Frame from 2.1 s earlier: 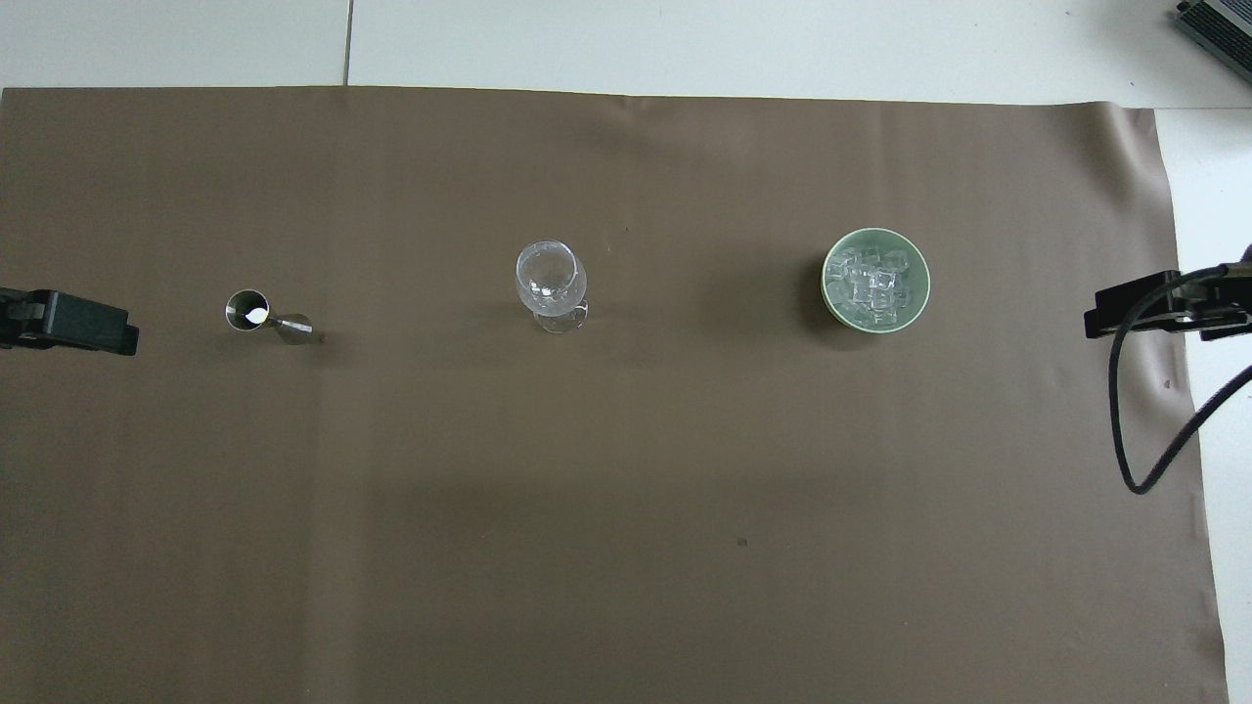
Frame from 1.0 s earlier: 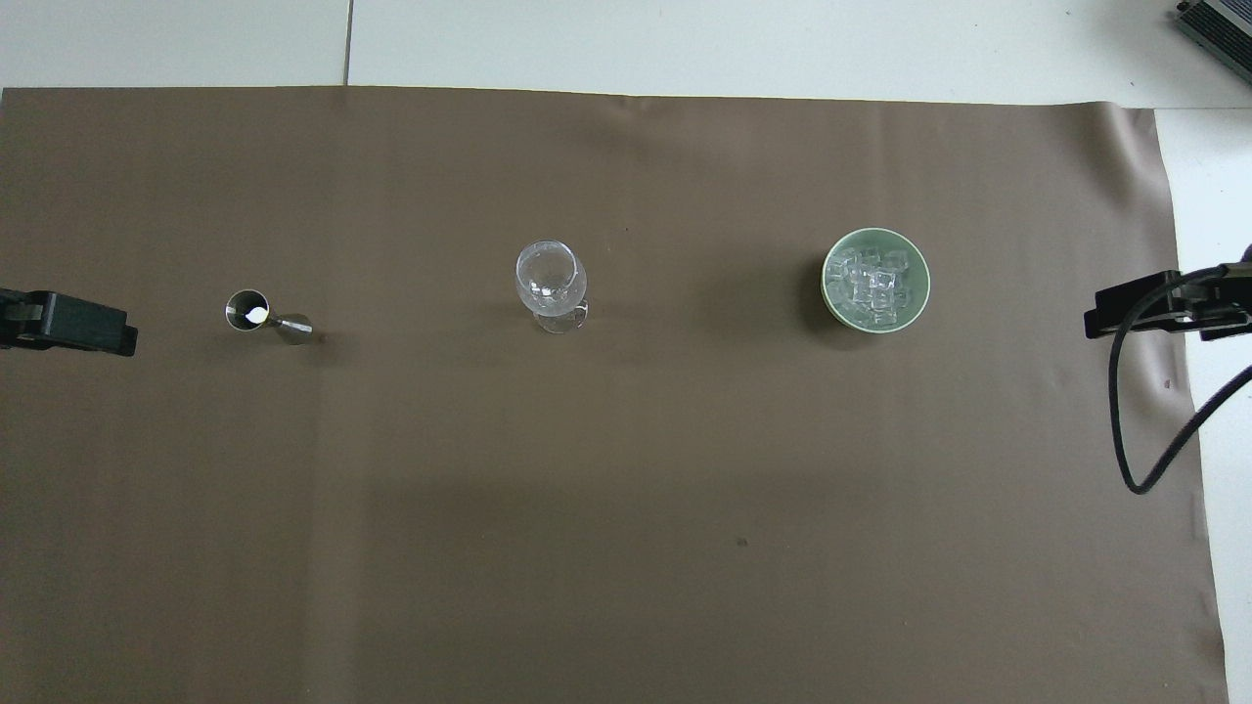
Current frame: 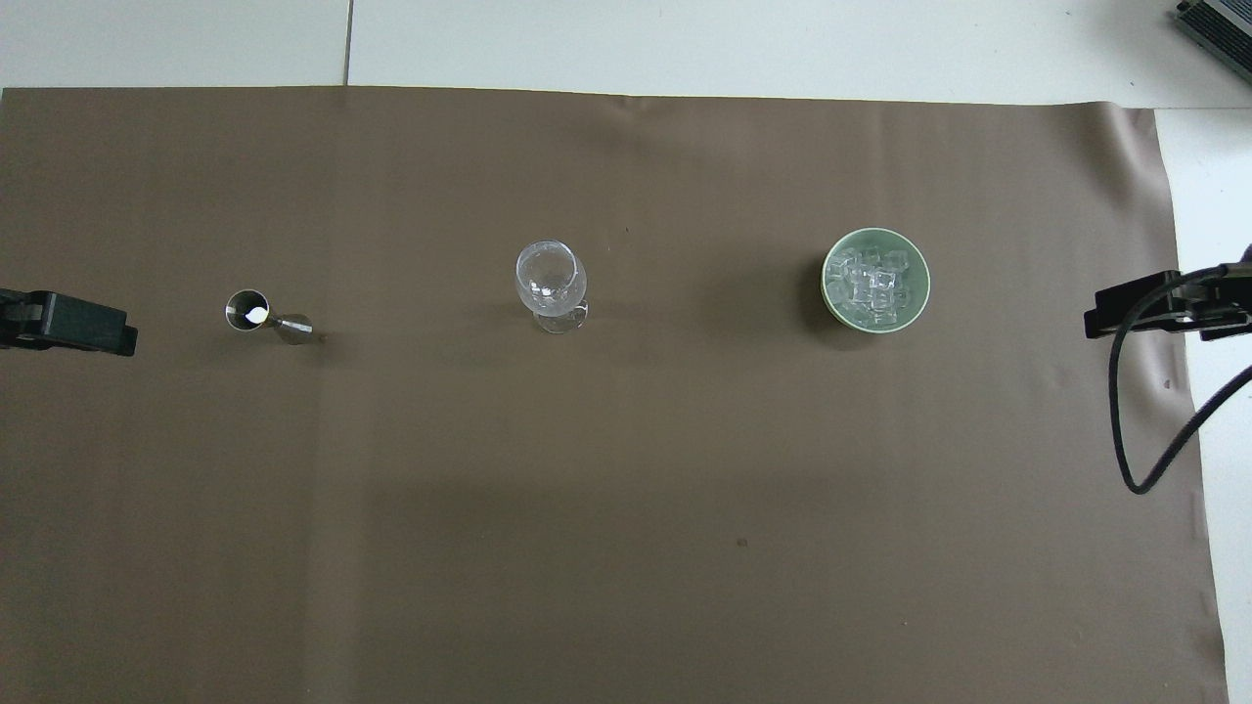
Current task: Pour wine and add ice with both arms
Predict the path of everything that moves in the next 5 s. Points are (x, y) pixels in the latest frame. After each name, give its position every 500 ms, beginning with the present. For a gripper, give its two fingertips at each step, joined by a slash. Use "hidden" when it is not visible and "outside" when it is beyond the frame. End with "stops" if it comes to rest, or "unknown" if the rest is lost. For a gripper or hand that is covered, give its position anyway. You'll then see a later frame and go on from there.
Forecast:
robot's left gripper: (123, 340)/(8, 335) (123, 340)/(8, 334) (111, 330)/outside (106, 327)/outside (114, 325)/(18, 361) (121, 333)/(39, 394) (89, 349)/(29, 424) (64, 349)/(17, 430) (42, 355)/outside (23, 365)/outside (27, 376)/(3, 472)

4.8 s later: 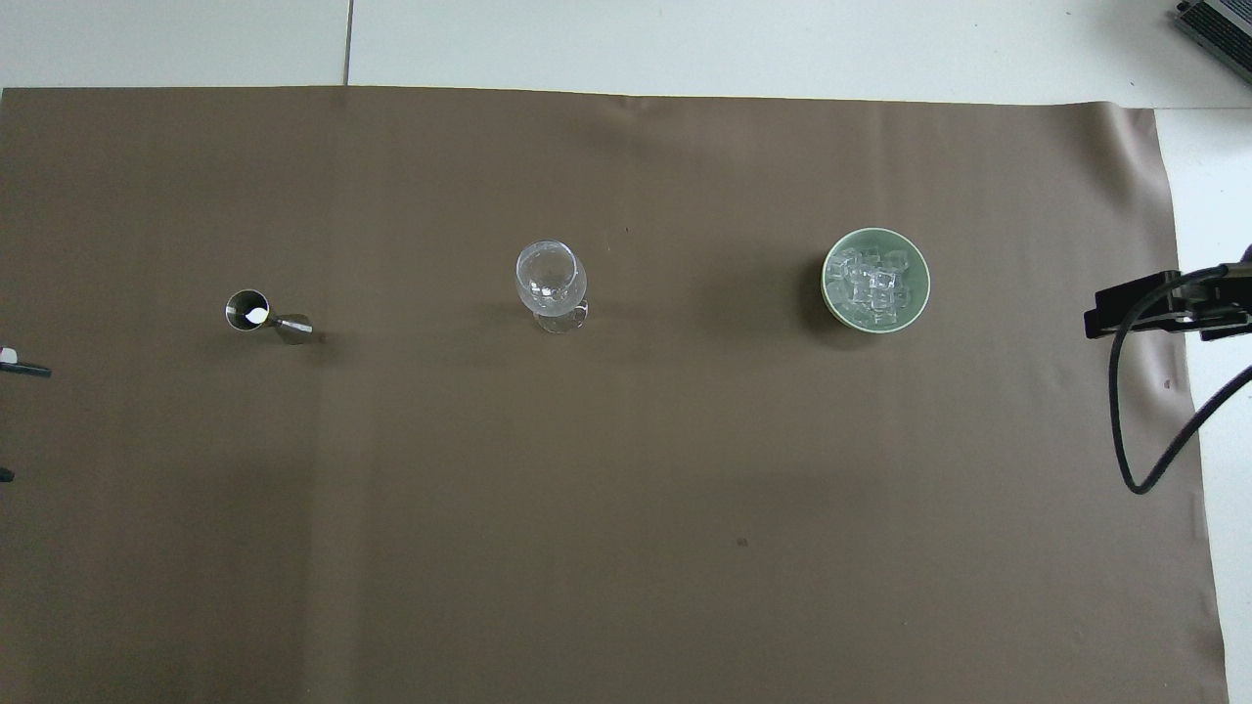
robot's left gripper: (37, 375)/(4, 470) (27, 364)/(14, 460) outside/(6, 444) (46, 347)/(62, 435) (108, 363)/(124, 444) (145, 357)/(168, 431) (157, 336)/(194, 402) (173, 329)/(212, 391) (202, 319)/(242, 379) (233, 310)/(273, 368) (247, 307)/(289, 362)

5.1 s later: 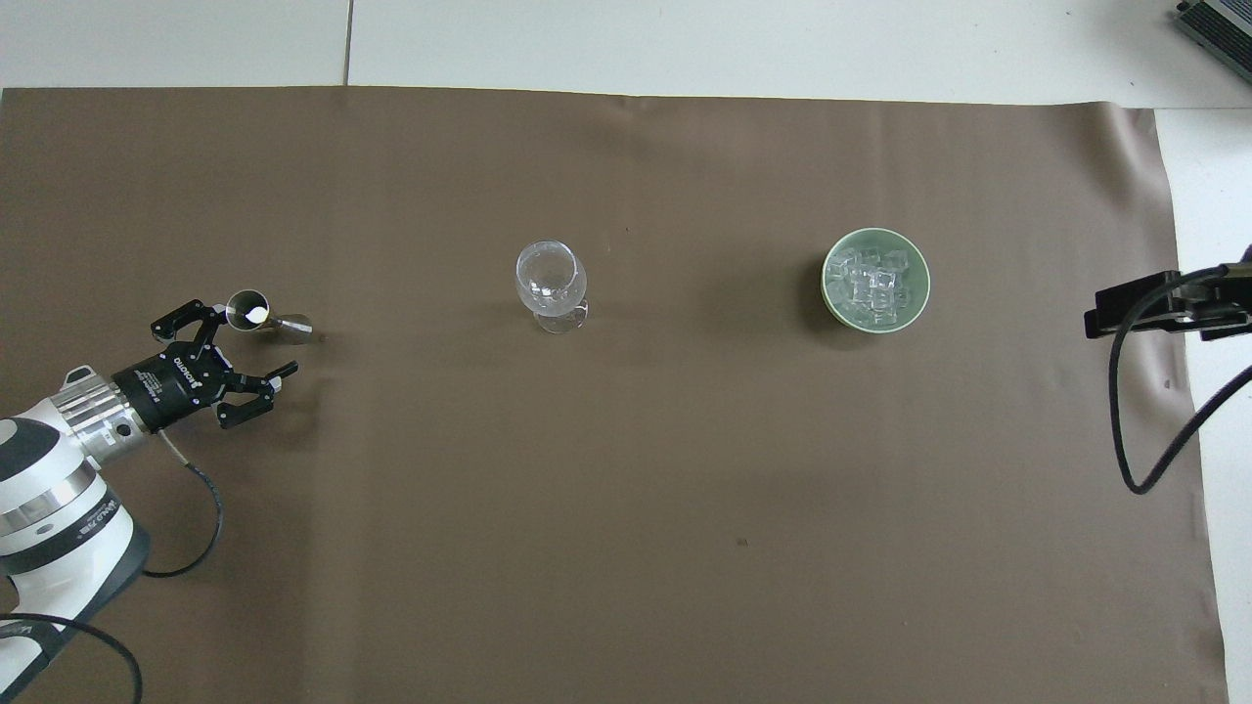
steel jigger: (268, 319) (268, 319) (268, 319) (268, 319) (269, 320) (272, 322) (274, 323) (293, 321) (323, 310) (334, 296) (329, 287)
robot's left gripper: (248, 306)/(290, 360) (254, 300)/(299, 353) (258, 300)/(298, 347) (269, 300)/(302, 337) (278, 306)/(298, 328) (281, 308)/(295, 324) (283, 310)/(294, 322) (287, 308)/(297, 320) (337, 298)/(347, 311) (344, 282)/(354, 295) (341, 277)/(351, 290)

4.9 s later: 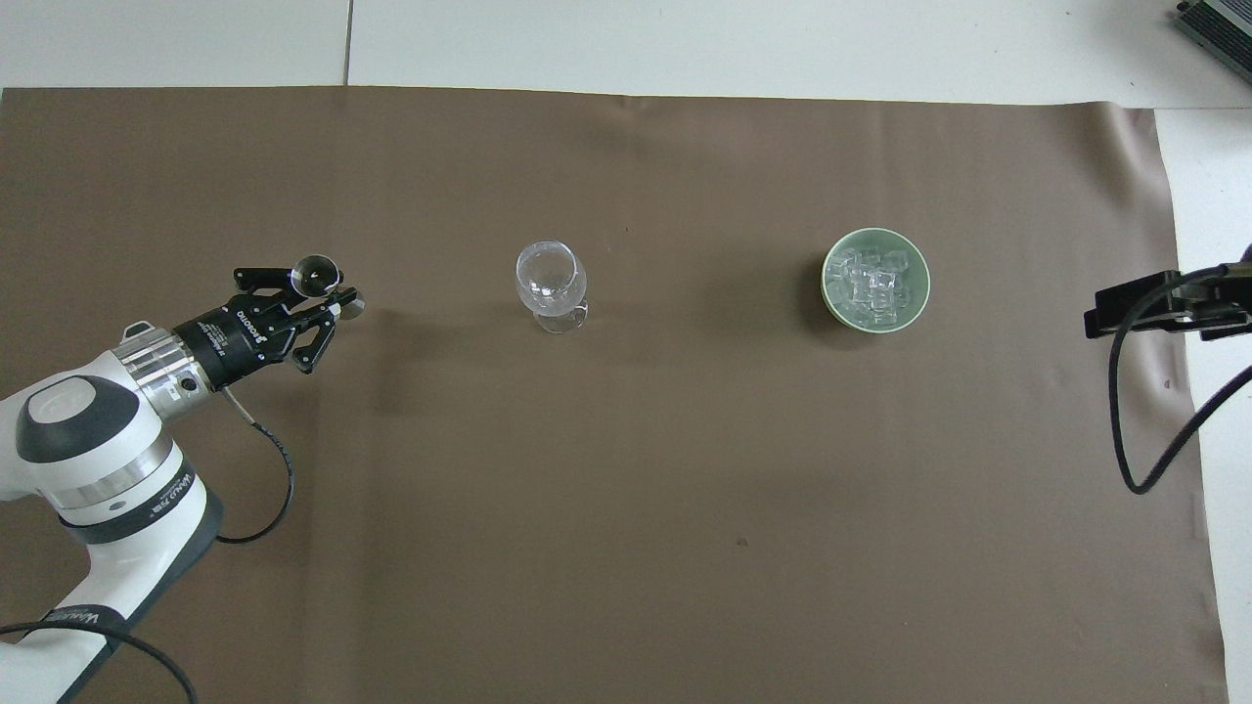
steel jigger: (329, 287) (331, 287) (342, 287) (368, 291) (391, 294) (425, 301) (441, 283) (454, 270) (467, 274) (478, 265) (484, 252)
robot's left gripper: (338, 275)/(349, 288) (341, 276)/(351, 290) (354, 276)/(364, 291) (374, 277)/(383, 293) (402, 283)/(410, 301) (431, 292)/(439, 310) (443, 279)/(453, 295) (455, 270)/(465, 286) (464, 276)/(473, 293) (472, 269)/(481, 286) (472, 249)/(481, 267)

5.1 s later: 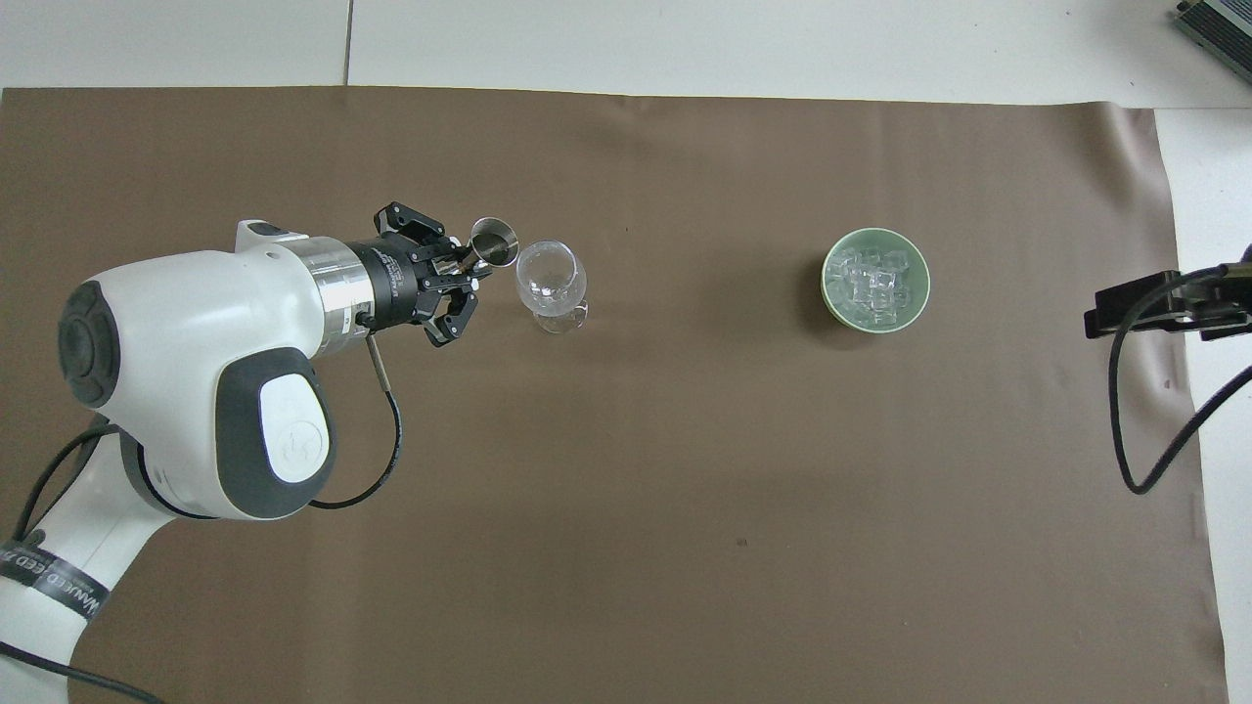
steel jigger: (485, 250) (493, 260) (500, 263) (509, 270) (514, 274) stops

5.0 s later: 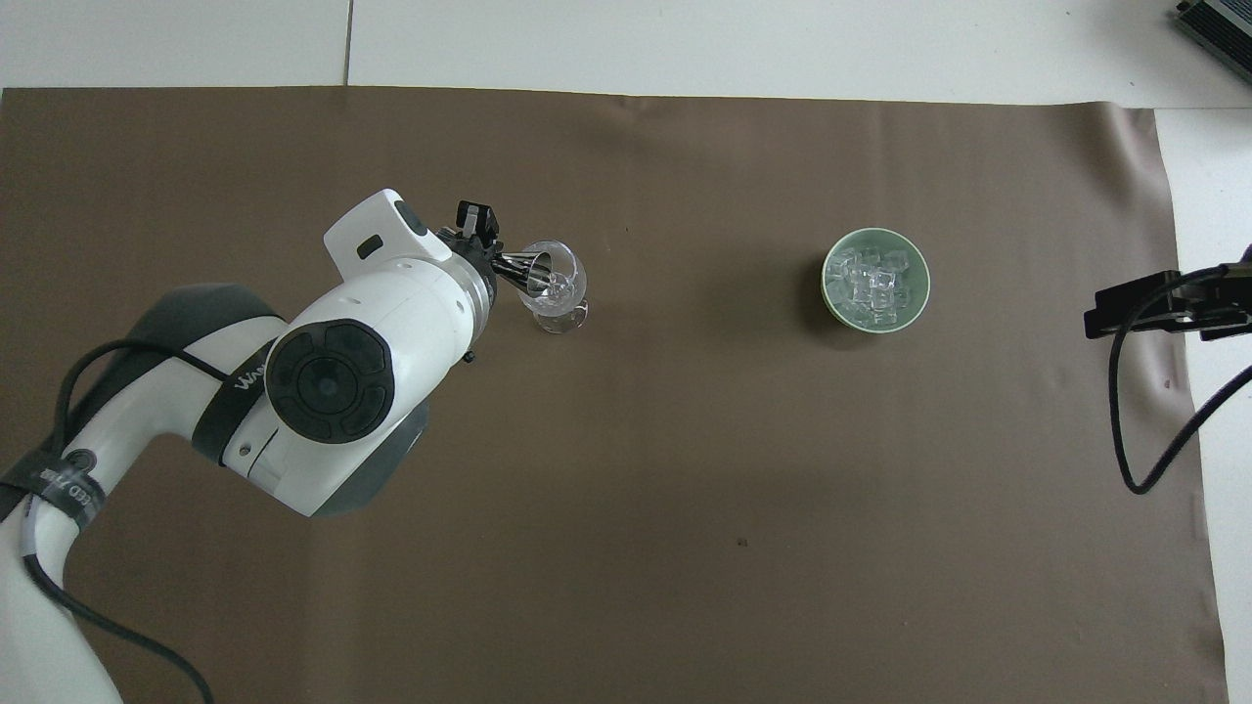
robot's right gripper: (1202, 326)/(1094, 324) (1202, 326)/(1094, 324) (1202, 326)/(1094, 324) (1202, 326)/(1094, 324) (1202, 326)/(1094, 324) (1202, 326)/(1094, 324) (1202, 326)/(1094, 324) (1198, 326)/(1090, 325) (1195, 326)/(1087, 325) (1193, 323)/(1085, 323) (1127, 310)/(1028, 312)

